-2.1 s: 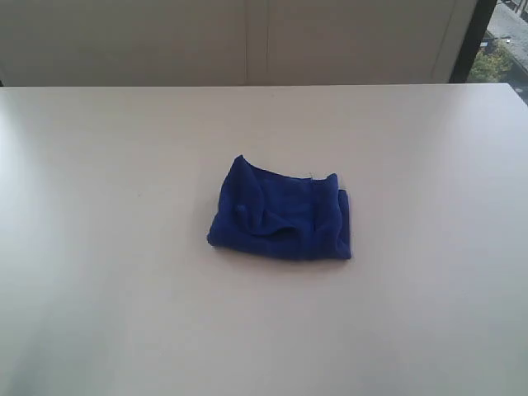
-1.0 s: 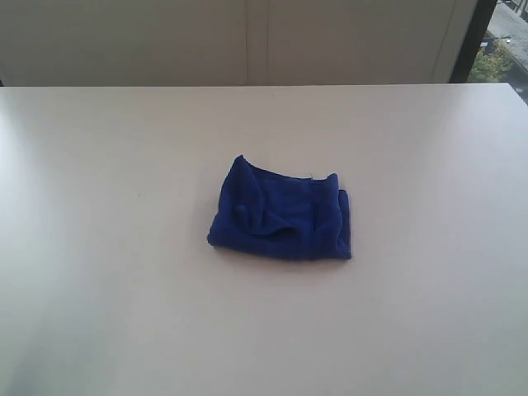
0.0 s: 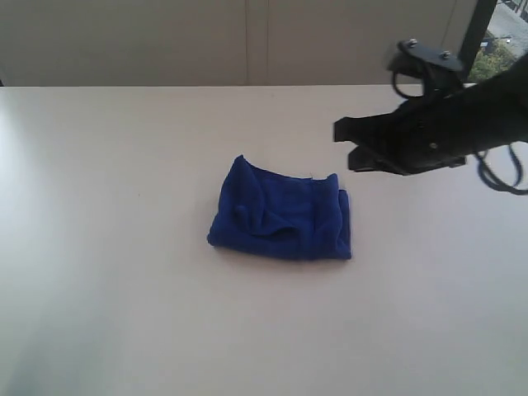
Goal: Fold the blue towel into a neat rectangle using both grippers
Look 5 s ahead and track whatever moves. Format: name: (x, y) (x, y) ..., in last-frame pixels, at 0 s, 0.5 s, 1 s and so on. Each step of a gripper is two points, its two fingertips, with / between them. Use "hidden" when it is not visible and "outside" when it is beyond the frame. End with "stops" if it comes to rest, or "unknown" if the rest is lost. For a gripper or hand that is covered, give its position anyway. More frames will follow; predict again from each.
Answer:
blue towel: (280, 213) (280, 213) (280, 213) (286, 209) (294, 204) (294, 207) stops
robot's left gripper: outside outside outside outside outside outside outside (26, 208)/(29, 207) (231, 197)/(234, 196) (256, 214)/(283, 208) (252, 225)/(279, 219)
robot's right gripper: (351, 165)/(351, 165) (304, 173)/(319, 176) (295, 180)/(315, 186) (303, 177)/(304, 177) (327, 157)/(327, 157) (329, 164)/(329, 164) stops

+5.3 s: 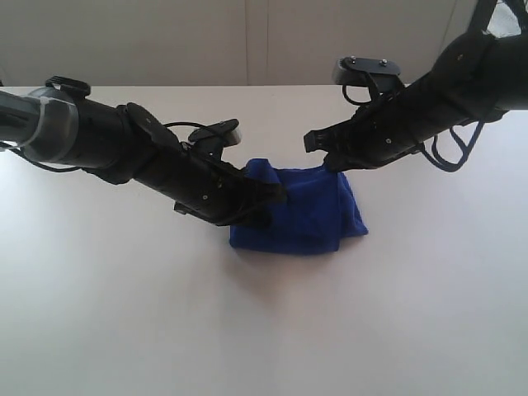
blue towel: (294, 209) (291, 205) (228, 206) (254, 256) (262, 285) (259, 299) (256, 291) (255, 277) (252, 268) stops
robot's left gripper: (262, 222)/(268, 221) (233, 183)/(236, 183) (38, 123)/(42, 124) outside outside (7, 197)/(11, 197) (38, 177)/(42, 177) (44, 167)/(48, 167) (34, 169)/(38, 169) (24, 169)/(49, 166) outside/(30, 145)
robot's right gripper: (327, 167)/(328, 167) (333, 165)/(333, 165) (420, 88)/(421, 88) outside outside (488, 181)/(489, 181) (443, 180)/(444, 180) (459, 173)/(460, 173) (440, 171)/(440, 171) (424, 169)/(436, 167) (444, 144)/(467, 143)

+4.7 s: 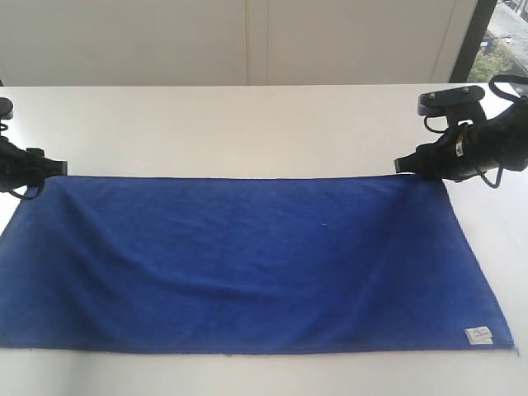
robot's left gripper: (15, 170)/(55, 165) (7, 150)/(11, 149) (31, 199)/(34, 198) (39, 209)/(42, 208) (39, 210)/(42, 210) (21, 207)/(25, 207) (17, 276)/(21, 275) (31, 299)/(34, 298) (31, 298)/(34, 297) (31, 285)/(34, 284) outside
robot's right gripper: (416, 171)/(448, 167) (457, 127)/(458, 127) (427, 183)/(427, 183) (430, 193)/(430, 193) (438, 189)/(438, 189) (452, 153)/(452, 153) (464, 268)/(464, 268) (471, 299)/(472, 299) (484, 307)/(484, 307) (489, 282)/(489, 282) outside

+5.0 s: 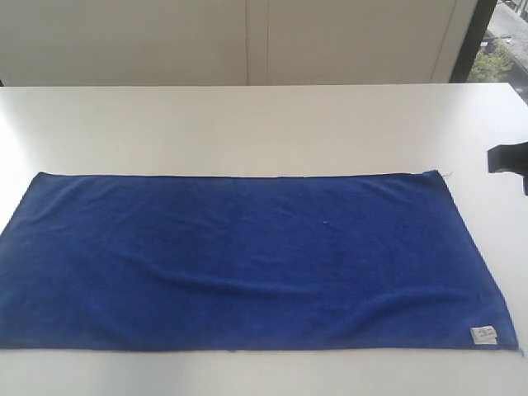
blue towel: (250, 263) (250, 263) (250, 263) (251, 263) (289, 259) (325, 256) (306, 255) (243, 251) (230, 257) (210, 256) (210, 256)
robot's right gripper: outside (492, 198)/(492, 198) (444, 241)/(481, 244) (446, 247)/(473, 248) (470, 242)/(472, 242) outside (449, 154)/(450, 154) (226, 147)/(228, 148) (144, 204)/(146, 204) (112, 187)/(113, 187) (80, 218)/(129, 218)

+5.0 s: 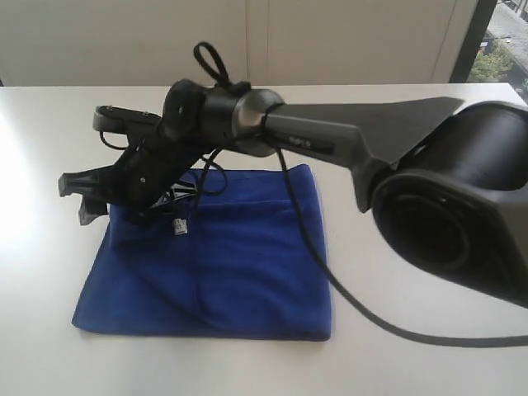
blue towel: (210, 256) (210, 256) (214, 255) (268, 279) (269, 279) (269, 279) (277, 260) (285, 243) (290, 236) stops
robot's left gripper: outside outside outside outside outside outside outside outside outside outside (133, 212)/(135, 211)
robot's right gripper: (80, 218)/(129, 218) (250, 171)/(252, 171) (317, 188)/(317, 188) (413, 283)/(413, 283) (281, 201)/(281, 201) (177, 233)/(177, 232) (187, 211)/(187, 211) (258, 164)/(258, 164) (299, 134)/(299, 134) (364, 203)/(364, 203) (404, 229)/(404, 229)

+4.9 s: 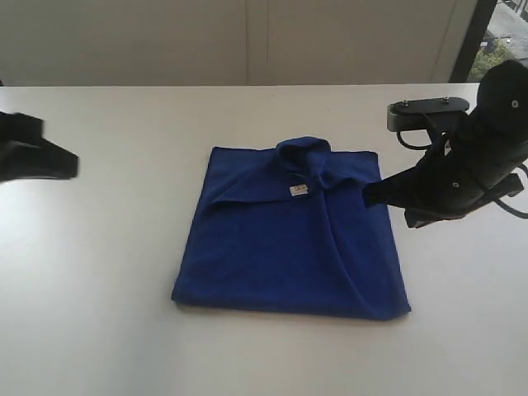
blue towel: (292, 233) (292, 233) (292, 233) (294, 234) (296, 238) (292, 247) stops
robot's left gripper: (57, 163)/(60, 162) (193, 268)/(196, 268) (194, 291)/(196, 291) (194, 295)/(196, 295) (193, 313)/(196, 312) (189, 324)/(192, 324) (200, 220)/(203, 219) (263, 172)/(265, 171) (264, 171)/(267, 170) (264, 171)/(266, 170) (277, 160)/(280, 159)
robot's right gripper: (408, 222)/(408, 222) (369, 286)/(369, 286) (390, 296)/(390, 296) (407, 309)/(407, 309) (412, 310)/(412, 310) (420, 311)/(420, 311) (398, 195)/(398, 195) (319, 168)/(328, 171) (299, 183)/(322, 191) (300, 180)/(304, 181) (342, 147)/(343, 147)

